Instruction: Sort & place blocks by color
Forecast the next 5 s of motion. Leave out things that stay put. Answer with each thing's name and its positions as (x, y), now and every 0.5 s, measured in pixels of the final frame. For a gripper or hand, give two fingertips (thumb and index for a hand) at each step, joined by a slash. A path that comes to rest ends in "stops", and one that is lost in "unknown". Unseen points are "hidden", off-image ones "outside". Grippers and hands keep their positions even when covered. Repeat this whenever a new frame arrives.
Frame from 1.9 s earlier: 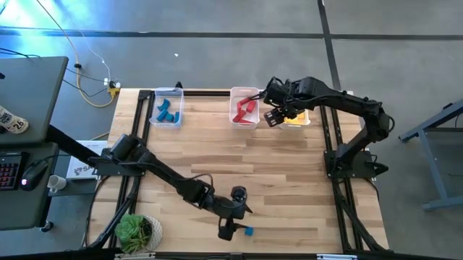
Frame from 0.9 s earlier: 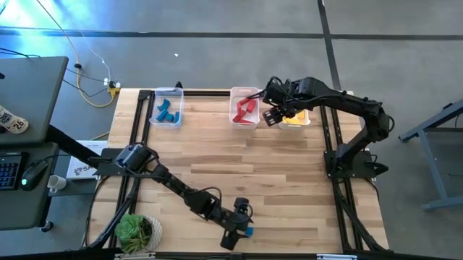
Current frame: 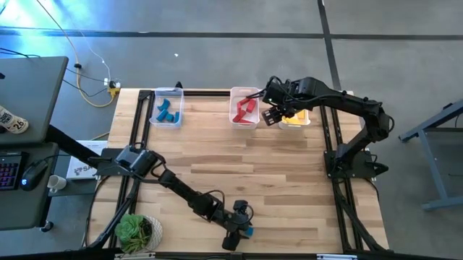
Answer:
blue block: (249, 231) (249, 227) hidden hidden hidden hidden hidden (163, 113) stops
robot's left gripper: (252, 226)/(248, 238) (251, 227)/(249, 232) (246, 198)/(244, 204) (237, 150)/(237, 155) (202, 108)/(204, 112) (167, 97)/(171, 100) (159, 102)/(167, 108) (172, 105)/(180, 110) (187, 124)/(191, 130) (189, 143)/(189, 151) (184, 152)/(181, 161)
robot's right gripper: (275, 116)/(285, 111) (276, 115)/(286, 110) (276, 115)/(286, 110) (277, 111)/(288, 107) (279, 109)/(289, 103) (278, 104)/(287, 97) (276, 103)/(284, 95) (274, 107)/(282, 100) (262, 108)/(270, 101) (257, 115)/(265, 108) (256, 120)/(265, 114)

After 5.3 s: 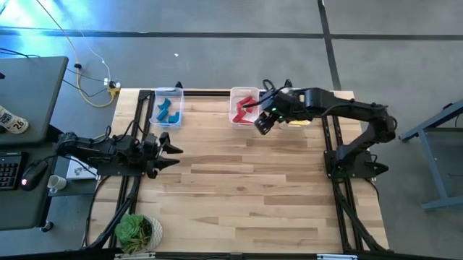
human hand: outside outside outside outside outside outside outside outside outside (7, 199)/(17, 190) (15, 185)/(29, 171)
robot's right gripper: (260, 118)/(268, 111) (295, 105)/(303, 97) (298, 132)/(301, 124) (294, 144)/(294, 136) (291, 149)/(290, 141) stops

